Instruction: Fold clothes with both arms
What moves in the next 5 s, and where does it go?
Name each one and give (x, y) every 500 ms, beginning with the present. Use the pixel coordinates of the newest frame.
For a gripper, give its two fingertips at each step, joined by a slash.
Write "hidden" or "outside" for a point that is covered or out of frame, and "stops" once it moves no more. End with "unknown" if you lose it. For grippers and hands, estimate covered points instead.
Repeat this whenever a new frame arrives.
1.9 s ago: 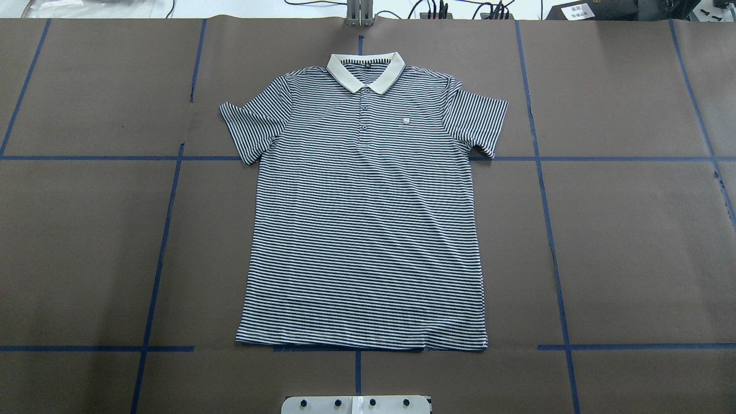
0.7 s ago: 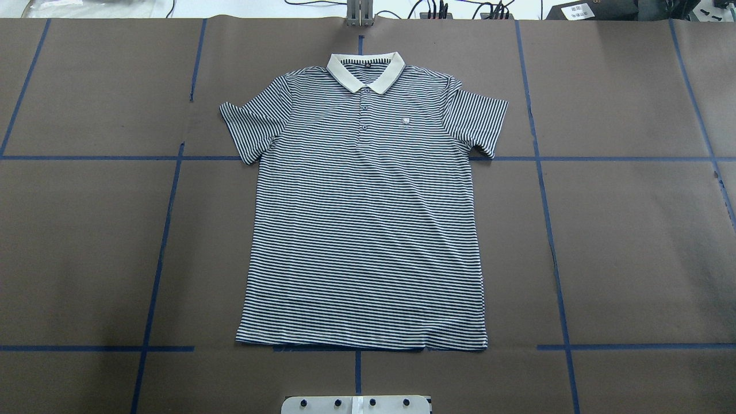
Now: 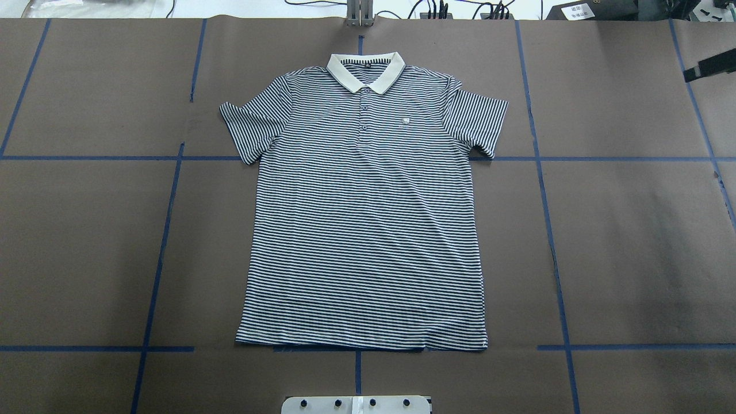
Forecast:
robot's right gripper: (682, 76)/(720, 68) (555, 51)/(592, 50) (509, 74)/(530, 73) (497, 94)/(514, 92) (498, 101)/(514, 100) (499, 105)/(515, 104) (499, 107)/(513, 105) (499, 107)/(512, 105) (497, 106)/(511, 105) (504, 103)/(504, 103) (491, 95)/(491, 95)

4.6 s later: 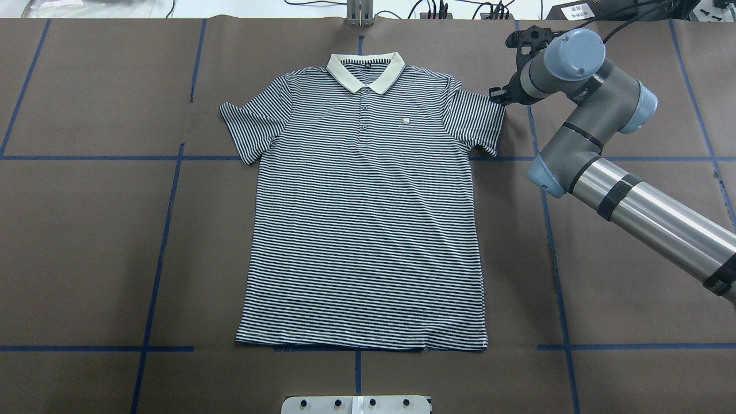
robot's left gripper: outside outside outside outside outside outside outside outside outside outside (54, 37)/(93, 48)
robot's right gripper: (503, 101)/(503, 101) (485, 95)/(485, 95) (422, 101)/(422, 101) (407, 101)/(407, 101) (403, 101)/(403, 101) (397, 104)/(397, 104) (391, 112)/(391, 112) (380, 103)/(402, 104) (385, 72)/(426, 70) (466, 48)/(507, 42) (582, 27)/(620, 16)

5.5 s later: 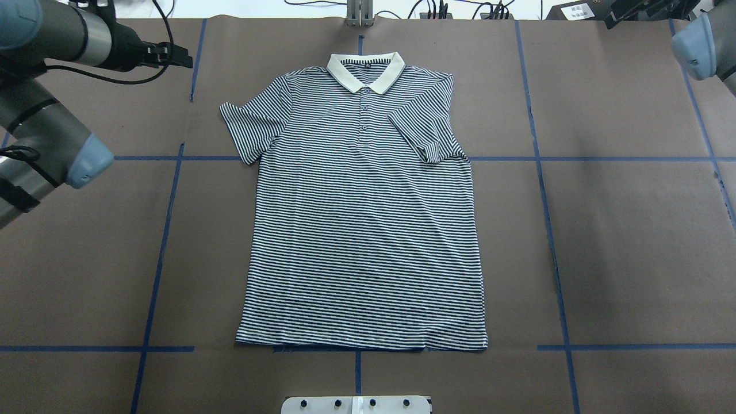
robot's left gripper: (159, 63)/(191, 63) (207, 86)/(233, 84) (214, 99)/(236, 98) (219, 108)/(241, 107) (225, 109)/(241, 108) (238, 104)/(238, 104) (268, 100)/(269, 100) (319, 101)/(320, 101) (323, 101)/(337, 99) (292, 116)/(333, 115) (252, 158)/(298, 160)
robot's right gripper: (607, 25)/(645, 13) (611, 28)/(648, 17) (612, 30)/(650, 18) (614, 32)/(651, 20) (614, 32)/(652, 21) (614, 32)/(652, 21) (614, 33)/(652, 22) (613, 33)/(651, 22) (611, 33)/(649, 22) (576, 50)/(615, 43) (516, 147)/(559, 153)

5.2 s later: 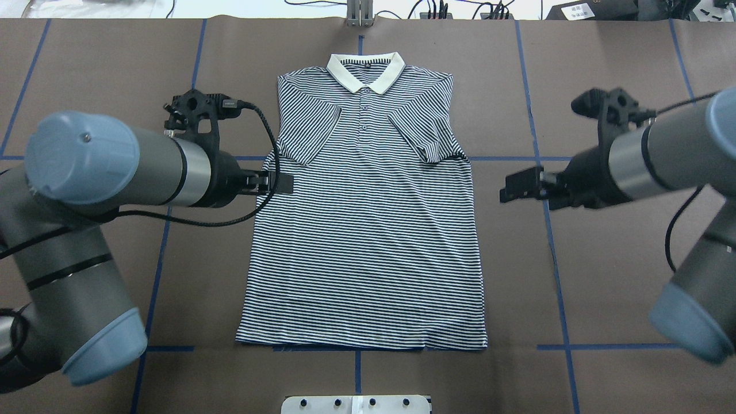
robot's left gripper: (242, 186)/(289, 188) (225, 293)/(273, 291) (226, 343)/(262, 339) (225, 345)/(255, 342) (228, 340)/(252, 338) (227, 336)/(250, 333) (233, 335)/(253, 333) (238, 335)/(253, 333) (244, 334)/(248, 333) (247, 333)/(248, 333) (252, 330)/(253, 330)
robot's right gripper: (502, 197)/(546, 204) (480, 303)/(525, 308) (478, 317)/(524, 322) (478, 315)/(524, 320) (478, 314)/(524, 319) (478, 312)/(524, 317) (478, 312)/(524, 317) (478, 312)/(525, 317) (479, 312)/(525, 317) (477, 317)/(509, 325) (478, 331)/(501, 337)

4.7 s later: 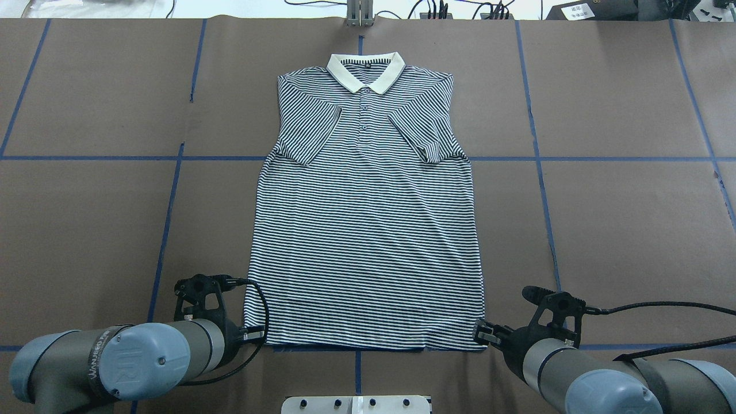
striped polo shirt: (363, 209) (364, 209) (365, 209) (365, 209) (365, 209) (367, 222) (367, 242) (361, 224) (364, 189) (365, 175) (365, 174)
robot's left gripper: (248, 331)/(250, 331) (253, 330)/(254, 330) (253, 329)/(254, 329) (253, 329)/(254, 329) (253, 329)/(254, 329) (255, 330)/(256, 330) (221, 330)/(223, 330) (210, 249)/(212, 249) (225, 156)/(226, 156) (248, 106)/(249, 106) (256, 97)/(257, 97)
robot's right gripper: (479, 323)/(504, 330) (476, 337)/(499, 342) (466, 340)/(488, 345) (466, 338)/(483, 342) (475, 335)/(477, 336) (481, 327)/(483, 327) (517, 337)/(519, 337) (491, 270)/(492, 270) (484, 161)/(486, 161) (470, 106)/(471, 106) (461, 101)/(462, 102)

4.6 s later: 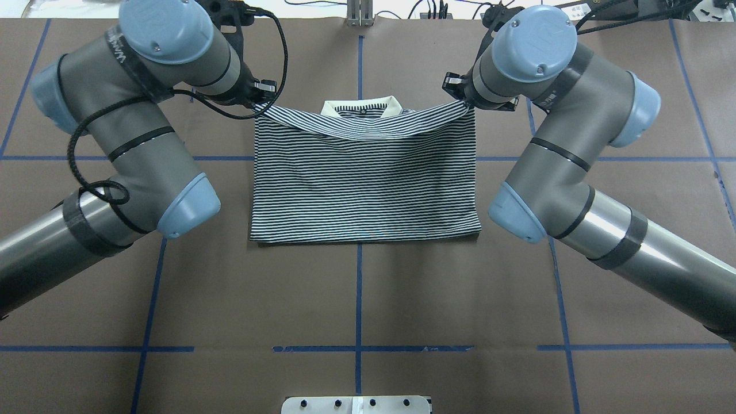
striped polo shirt: (365, 174) (365, 174) (365, 174) (365, 174) (365, 174) (365, 174) (363, 173) (360, 172) (342, 167) (312, 150) (287, 134)
robot's left gripper: (251, 103)/(252, 103) (255, 98)/(256, 98) (247, 103)/(261, 105) (215, 120)/(254, 129) (226, 193)/(254, 193) (246, 220)/(265, 217) (253, 223)/(267, 222) (261, 225)/(262, 225) (224, 173)/(224, 173) (206, 93)/(207, 93) (187, 62)/(191, 62)
robot's right gripper: (467, 103)/(469, 104) (461, 102)/(462, 102) (453, 105)/(465, 108) (449, 93)/(486, 96) (477, 87)/(517, 85) (482, 87)/(523, 86) stops

